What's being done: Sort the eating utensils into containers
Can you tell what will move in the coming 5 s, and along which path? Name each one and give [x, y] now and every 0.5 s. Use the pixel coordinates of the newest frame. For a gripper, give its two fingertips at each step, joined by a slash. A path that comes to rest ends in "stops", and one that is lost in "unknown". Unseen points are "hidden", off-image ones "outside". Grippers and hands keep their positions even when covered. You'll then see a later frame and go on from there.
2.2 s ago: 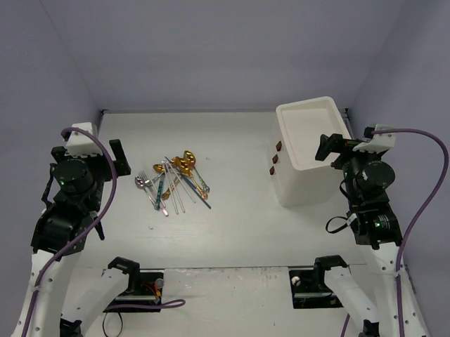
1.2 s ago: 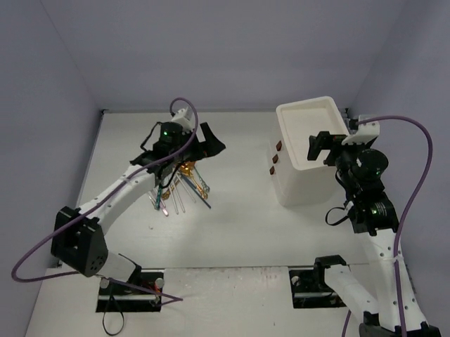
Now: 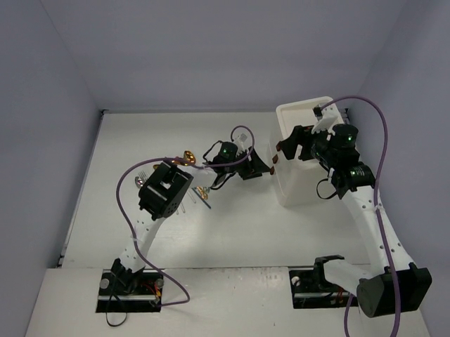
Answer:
white drawer with brown handle: [292, 170] [292, 170] [292, 170] [292, 170] [291, 170] [282, 172] [270, 173] [266, 174] stops
robot's left gripper: [263, 174]/[269, 171] [268, 174]/[273, 170] [271, 170]/[274, 167] [274, 168]/[274, 168] [270, 168]/[270, 168] [261, 169]/[261, 169] [245, 172]/[245, 172] [235, 176]/[240, 170] [200, 159]/[216, 154] [170, 192]/[180, 190] [172, 196]/[176, 194]
robot's right gripper: [280, 144]/[296, 141] [277, 146]/[292, 144] [275, 148]/[289, 145] [275, 147]/[289, 144] [287, 144]/[290, 144] [288, 144]/[290, 144] [289, 144]/[290, 144] [289, 144]/[294, 143] [294, 144]/[313, 142] [299, 145]/[320, 143] [296, 150]/[318, 148]

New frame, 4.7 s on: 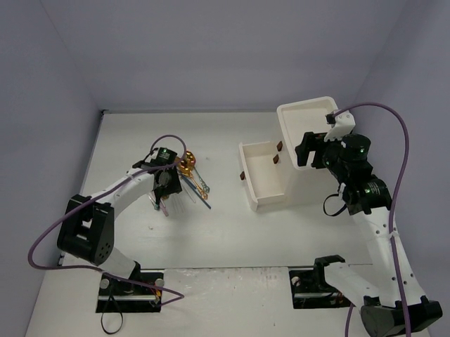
white chopstick: [172, 190] [172, 190] [199, 177] [227, 165] [255, 160] [264, 171] [276, 173] stops
white chopstick: [176, 188] [176, 188] [177, 188] [177, 188] [178, 187] [178, 187] [178, 187] [178, 187] [178, 187] [187, 183] [220, 164]
robot's left gripper: [169, 194]/[177, 192] [173, 195]/[175, 194] [173, 197]/[173, 197] [209, 159]/[210, 159] [254, 165]/[254, 165] [265, 176]/[266, 176] [254, 174]/[261, 176] [205, 182]/[212, 181] [176, 195]/[183, 193] [179, 195]/[179, 195] [200, 171]/[200, 171]
robot's right gripper: [297, 147]/[319, 145] [296, 151]/[318, 148] [297, 150]/[319, 148] [297, 150]/[319, 148] [298, 150]/[321, 148] [300, 152]/[324, 150] [302, 154]/[326, 152] [302, 155]/[326, 153] [303, 155]/[327, 153] [304, 159]/[329, 157] [304, 160]/[329, 158]

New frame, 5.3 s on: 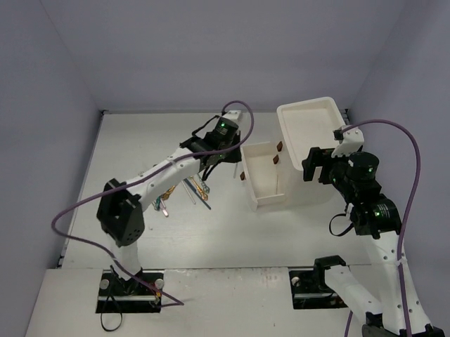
white chopstick: [238, 154] [252, 165] [264, 174] stops
white chopstick: [183, 183] [183, 183] [183, 183] [183, 183] [183, 183] [183, 183] [189, 170] [246, 154] [263, 171] [262, 176] [262, 176]
robot's left gripper: [240, 156]/[240, 156] [264, 175]/[264, 175] [256, 182]/[261, 182] [203, 173]/[211, 172] [184, 188]/[192, 185] [185, 191]/[187, 190] [190, 175]/[190, 175] [261, 160]/[261, 160] [260, 181]/[263, 182] [230, 171]/[239, 172] [192, 193]/[203, 189]

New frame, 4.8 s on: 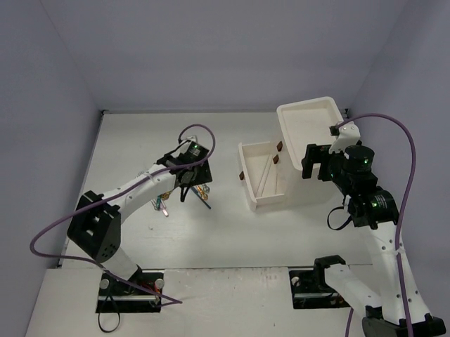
blue chopstick: [195, 190] [195, 190] [191, 193] [183, 198] [217, 189] [254, 180] [263, 179] stops
robot's left gripper: [196, 182]/[208, 180] [194, 197]/[205, 193] [194, 203]/[198, 202] [186, 208]/[186, 208] [225, 166]/[225, 166] [260, 180]/[263, 181] [225, 174]/[237, 174] [182, 188]/[193, 184] [181, 184]/[190, 179] [184, 186]/[186, 185] [182, 185]/[182, 185]
robot's right gripper: [303, 160]/[330, 158] [303, 160]/[329, 158] [303, 161]/[329, 158] [301, 161]/[328, 158] [301, 161]/[328, 158] [301, 163]/[328, 160] [302, 163]/[329, 160] [299, 164]/[326, 160] [296, 165]/[323, 160] stops

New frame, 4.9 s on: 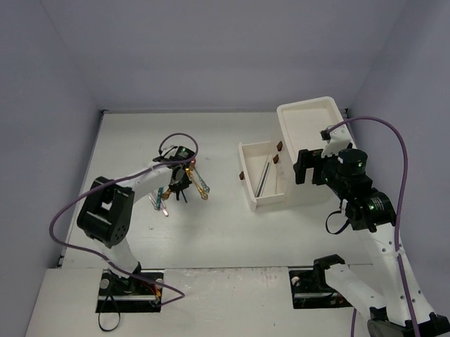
blue chopstick: [178, 183] [233, 172] [264, 168] [270, 173] [271, 175] stops
white chopstick: hidden hidden [161, 176] [161, 176] [161, 176] [161, 176] [160, 176] [175, 172] [220, 160] [258, 159] [264, 172]
robot's left gripper: [181, 188]/[181, 188] [240, 157]/[240, 157] [255, 173]/[262, 175] [186, 171]/[193, 170] [153, 183]/[155, 181] [155, 186]/[157, 185] [156, 187]/[158, 186] [153, 176]/[153, 176] [190, 150]/[190, 150] [260, 157]/[260, 157] [257, 168]/[266, 169]
robot's right gripper: [295, 165]/[321, 160] [296, 165]/[323, 160] [297, 164]/[325, 160] [296, 165]/[323, 160] [294, 165]/[321, 160] [294, 165]/[321, 160] [295, 165]/[322, 160] [294, 165]/[321, 160] [294, 165]/[321, 160] [296, 165]/[324, 160] [300, 154]/[328, 150]

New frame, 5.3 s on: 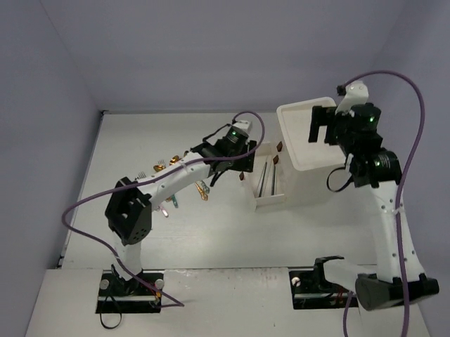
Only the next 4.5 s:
white drawer with brown handle: [266, 174] [266, 174] [266, 174] [274, 173] [289, 170] stops
robot's left gripper: [238, 162]/[250, 164] [220, 166]/[233, 174] [228, 171]/[237, 180] [245, 164]/[253, 173] [260, 164]/[269, 173] [263, 164]/[272, 171] [244, 151]/[254, 149] [261, 155]/[268, 149] [266, 156]/[272, 150] [271, 159]/[276, 153]
robot's right gripper: [312, 125]/[342, 123] [334, 112]/[359, 115] [320, 125]/[342, 128] [316, 126]/[337, 128] stops

